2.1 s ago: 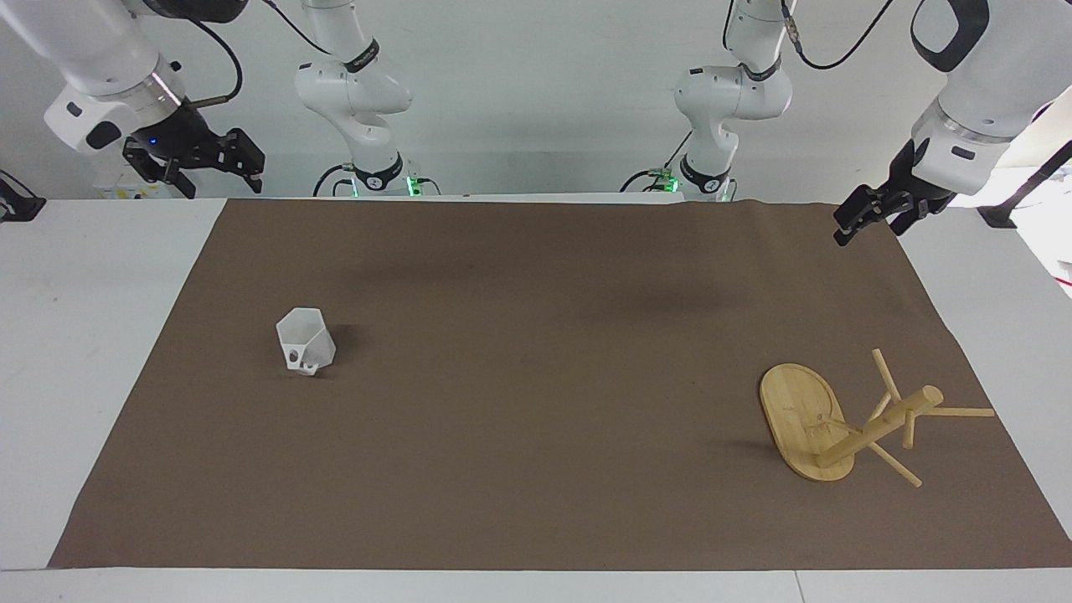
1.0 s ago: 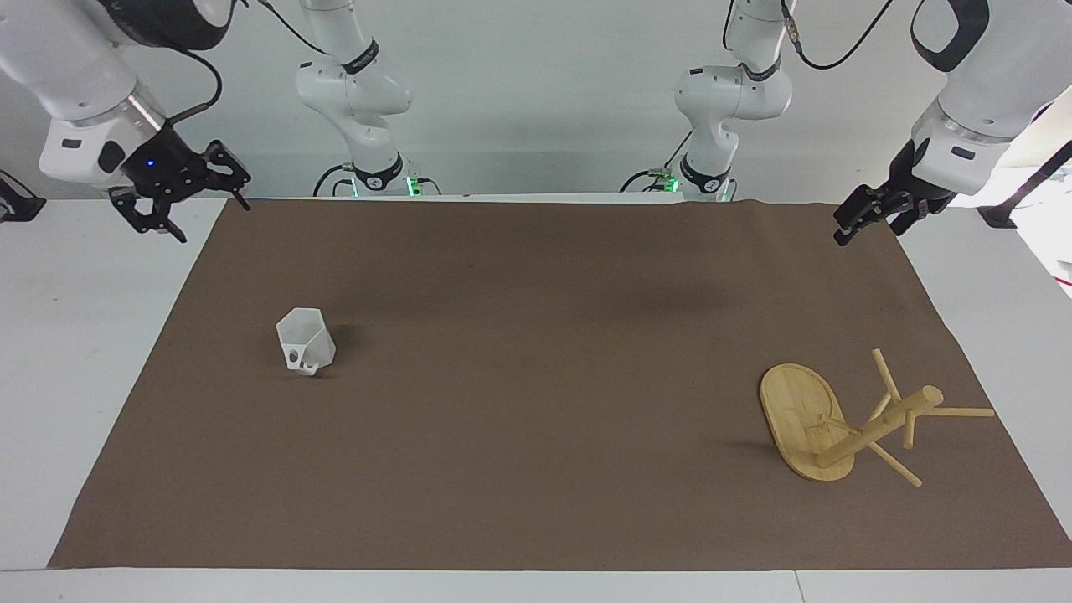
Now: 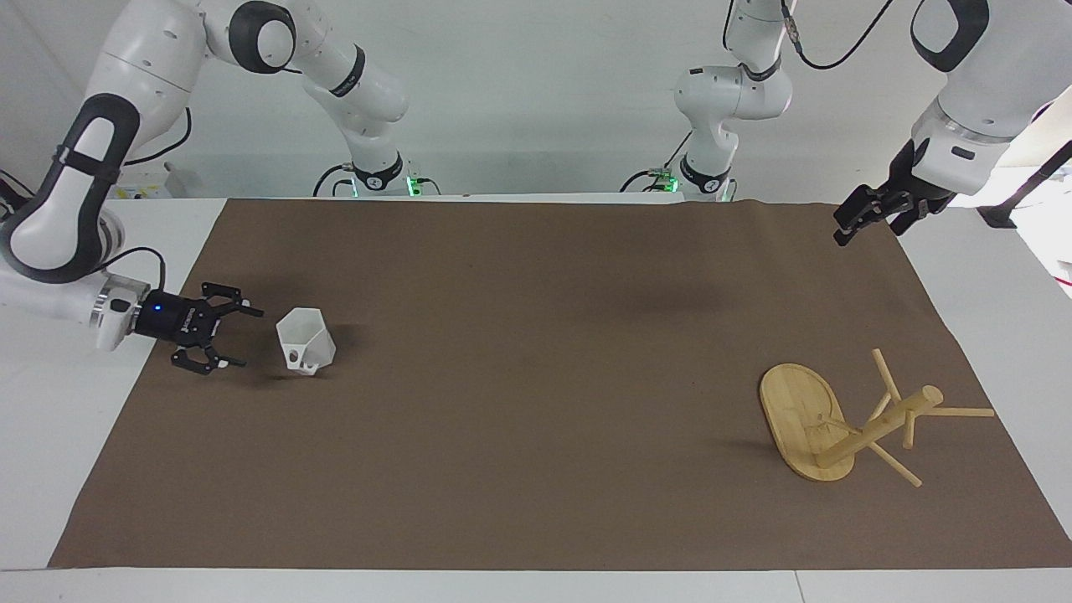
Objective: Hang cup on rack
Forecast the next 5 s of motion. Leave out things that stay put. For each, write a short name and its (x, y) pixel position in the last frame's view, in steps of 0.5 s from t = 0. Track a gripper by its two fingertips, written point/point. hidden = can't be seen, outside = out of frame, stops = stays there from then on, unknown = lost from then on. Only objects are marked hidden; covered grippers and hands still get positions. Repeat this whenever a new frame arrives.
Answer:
white faceted cup: (305, 340) (305, 340) (304, 341) (306, 341) (328, 334) (346, 325) (461, 301) (588, 285) (615, 280) stops
robot's left gripper: (844, 240)/(896, 229) (844, 240)/(896, 229) (844, 240)/(896, 229) (844, 240)/(896, 229) (844, 240)/(896, 229) (844, 240)/(896, 229) (844, 240)/(896, 229) (841, 240)/(894, 230) (808, 251)/(860, 240) (674, 281)/(718, 266) (624, 282)/(664, 270)
robot's right gripper: (247, 364)/(264, 318) (289, 355)/(300, 314) (300, 363)/(313, 323) (315, 367)/(327, 327) (334, 359)/(343, 320) (345, 350)/(351, 317) (469, 328)/(470, 288) (595, 310)/(605, 269) (612, 307)/(622, 266) stops

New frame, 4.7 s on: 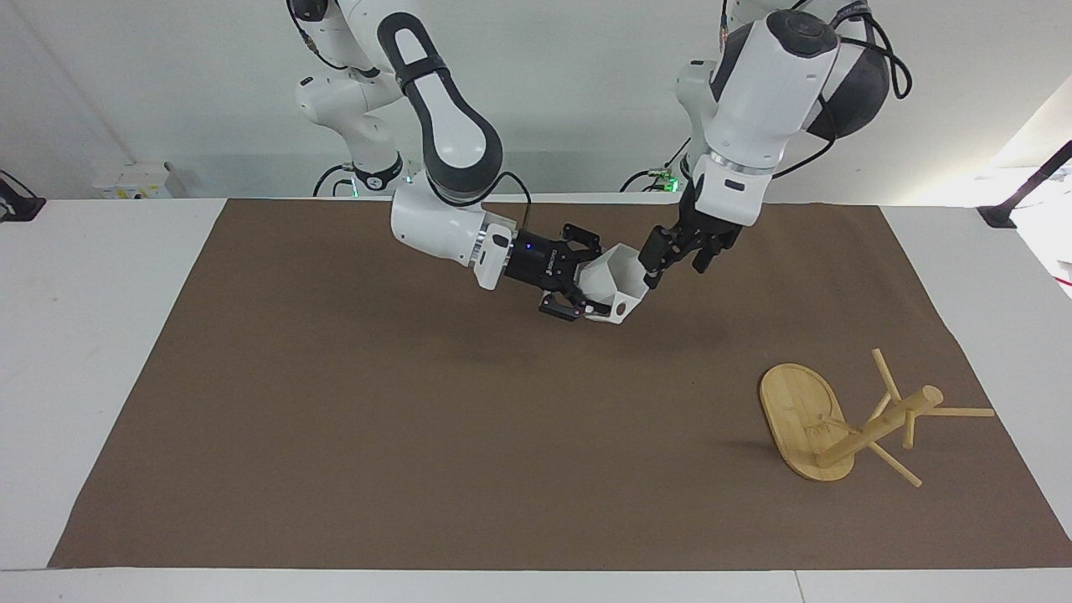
white faceted cup: (613, 281) (613, 282) (613, 283) (613, 284) (626, 295) (684, 328) (760, 373) (787, 392) (801, 404) (815, 422) (824, 435)
robot's left gripper: (642, 286)/(687, 272) (621, 277)/(655, 268) (638, 279)/(641, 278) (638, 281)/(640, 280) (647, 289)/(649, 288) (717, 317)/(718, 316) (784, 363)/(785, 362) (812, 370)/(813, 369) (819, 384)/(819, 383) (834, 389)/(835, 388) (841, 392)/(842, 373)
robot's right gripper: (612, 308)/(621, 267) (611, 308)/(621, 267) (613, 309)/(623, 268) (609, 312)/(621, 265) (607, 314)/(619, 263) (522, 331)/(530, 281) (366, 334)/(379, 284) (276, 294)/(309, 245) (227, 221)/(287, 196) (225, 199)/(288, 191) (223, 202)/(285, 200)

